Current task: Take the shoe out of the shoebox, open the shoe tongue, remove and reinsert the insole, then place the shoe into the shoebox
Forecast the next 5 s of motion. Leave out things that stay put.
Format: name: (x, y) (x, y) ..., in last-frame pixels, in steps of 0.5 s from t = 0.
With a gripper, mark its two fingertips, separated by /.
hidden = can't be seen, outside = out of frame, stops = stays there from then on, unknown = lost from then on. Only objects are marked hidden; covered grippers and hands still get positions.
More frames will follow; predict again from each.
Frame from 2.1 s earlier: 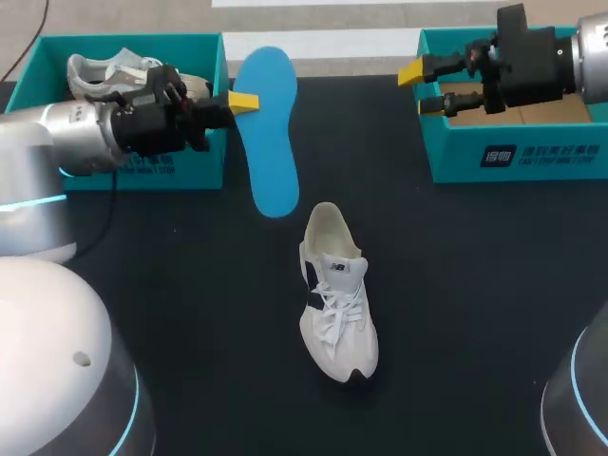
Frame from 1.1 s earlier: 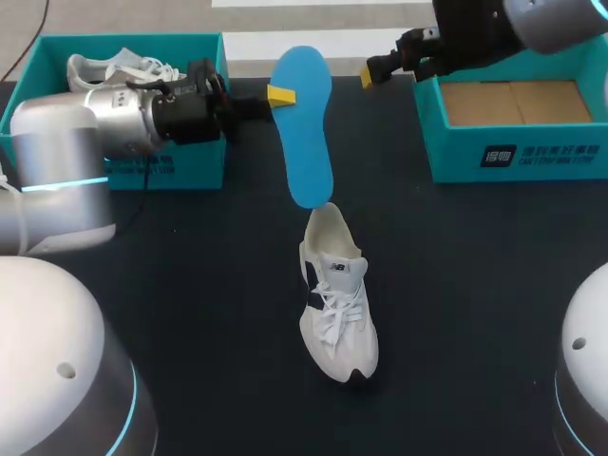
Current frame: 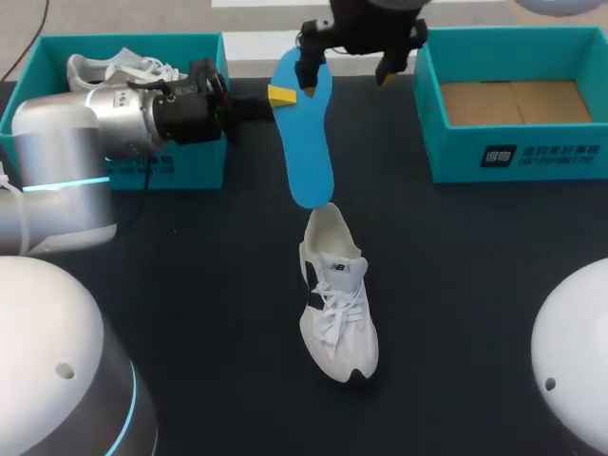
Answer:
robot's right gripper: (308, 98)/(370, 86) (296, 101)/(358, 81) (273, 84)/(338, 86) (266, 88)/(330, 89) (268, 74)/(333, 82) (296, 50)/(354, 69) (320, 49)/(368, 81) (347, 49)/(385, 87) (372, 72)/(393, 115) (378, 76)/(383, 120) (381, 80)/(382, 123)

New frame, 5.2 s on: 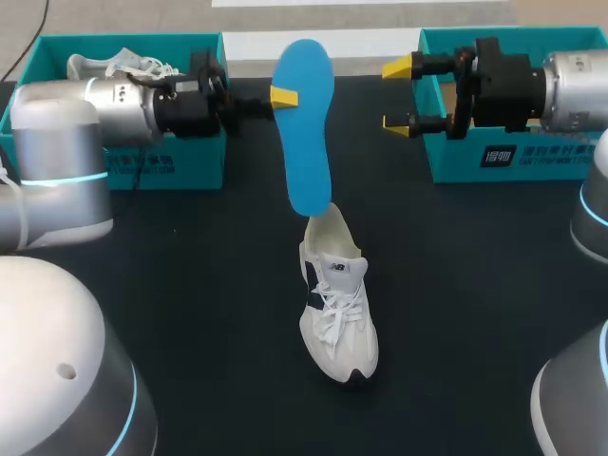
blue and black insole: (305, 124) (299, 103) (294, 81) (288, 59) (303, 45) (303, 51) (309, 58) (314, 62) (320, 68) (333, 81) (344, 91)
robot's left gripper: (297, 105)/(296, 103) (288, 87)/(288, 87) (290, 81)/(290, 82) (281, 62)/(281, 64) (295, 53)/(295, 57) (295, 59)/(295, 63) (299, 69)/(299, 73) (305, 62)/(304, 65) (316, 88)/(316, 91) (328, 100)/(327, 103) (340, 97)/(340, 100)
robot's right gripper: (382, 80)/(383, 123) (381, 79)/(382, 123) (381, 79)/(382, 123) (381, 79)/(382, 123) (381, 79)/(382, 123) (381, 79)/(382, 122) (381, 79)/(382, 122) (381, 79)/(382, 122) (381, 79)/(382, 122) (378, 83)/(378, 127) (362, 92)/(364, 129)

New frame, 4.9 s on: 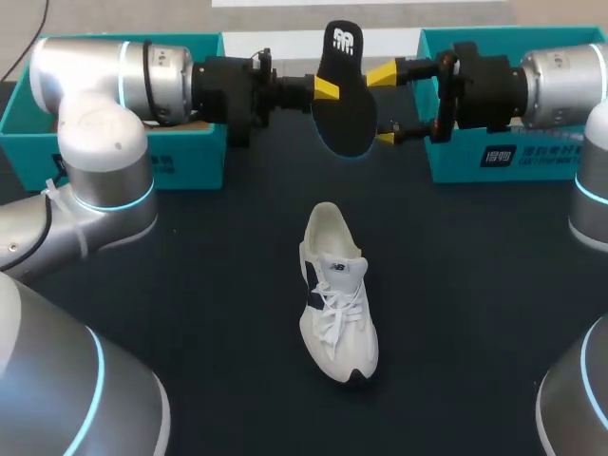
blue and black insole: (343, 91) (349, 90) (355, 89) (362, 81) (364, 81) (366, 73) (365, 76) (357, 85) (350, 93) (345, 100) (345, 100)
robot's left gripper: (337, 99)/(337, 102) (349, 98)/(348, 101) (349, 97)/(349, 99) (329, 78)/(327, 117) (297, 96)/(300, 148) (295, 94)/(300, 149) (281, 104)/(287, 164) (274, 123)/(267, 179) (271, 128)/(251, 179) stops
robot's right gripper: (366, 88)/(367, 132) (355, 104)/(356, 121) (354, 112)/(354, 114) (360, 104)/(359, 105) (363, 106)/(363, 108) (363, 103)/(362, 104) (363, 110)/(362, 110) (356, 124)/(356, 123) (351, 147)/(351, 146) stops

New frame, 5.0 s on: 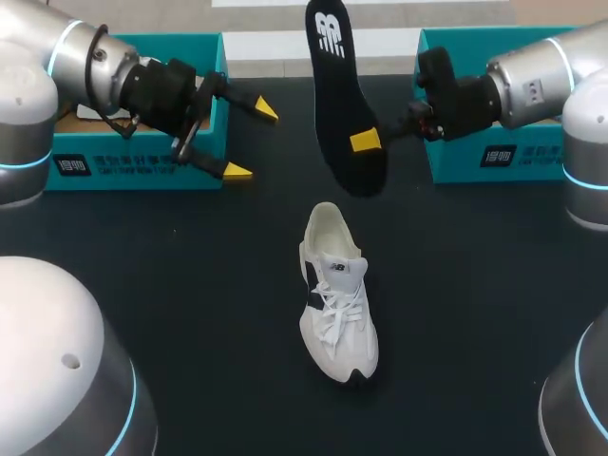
blue and black insole: (345, 100) (334, 105) (327, 132) (327, 134) (324, 141) (317, 151) (317, 152) (321, 156) (324, 159) (326, 166) (326, 180)
robot's left gripper: (274, 127)/(252, 177) (268, 151)/(241, 195) (275, 186)/(249, 229) (271, 195)/(247, 238) (272, 192)/(250, 235) (280, 192)/(257, 234) (290, 201)/(267, 241) (295, 207)/(271, 245) stops
robot's right gripper: (351, 149)/(351, 148) (342, 155)/(342, 154) (335, 179)/(335, 179) (333, 186)/(332, 185) (326, 189)/(326, 188) (320, 196)/(320, 195) (319, 197)/(319, 197) (326, 200)/(326, 199) (327, 202)/(327, 202) (328, 209)/(328, 208) (327, 223)/(327, 222)

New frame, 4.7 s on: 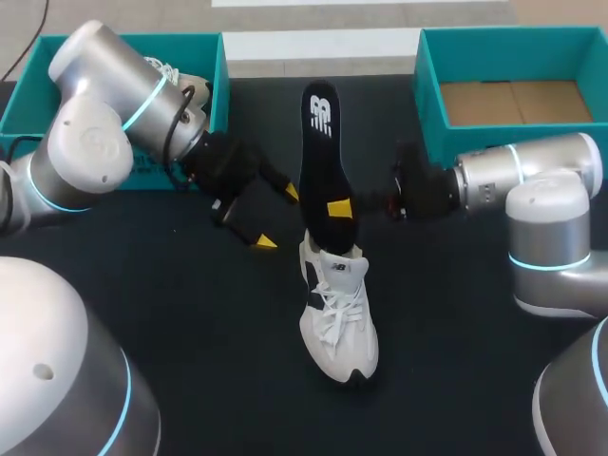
blue and black insole: (327, 171) (325, 186) (329, 197) (332, 210) (326, 208) (323, 208) (328, 225) (327, 227) (328, 232) (329, 240) (332, 246)
robot's right gripper: (328, 214)/(328, 213) (328, 226)/(328, 225) (331, 236)/(331, 235) (336, 249)/(336, 249) (330, 245)/(330, 237) (323, 232)/(323, 226) (328, 249)/(327, 248) (326, 244)/(326, 239) (321, 237)/(322, 237) (333, 254)/(333, 254) (324, 251)/(325, 247)

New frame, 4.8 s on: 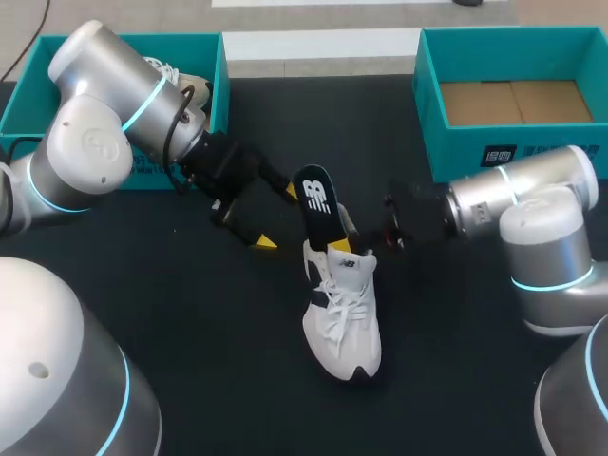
blue and black insole: (331, 245) (333, 247) (335, 249) (334, 253) (333, 257) (335, 264) (336, 265) (337, 273) (340, 278) (341, 273) (341, 270)
robot's right gripper: (329, 254)/(329, 253) (319, 243)/(319, 241) (327, 251)/(327, 251) (321, 246)/(322, 241) (317, 244)/(317, 243) (321, 250)/(322, 248) (317, 234)/(318, 233) (325, 252)/(325, 251) (325, 250)/(327, 247) (330, 245)/(331, 242) (326, 241)/(326, 241)

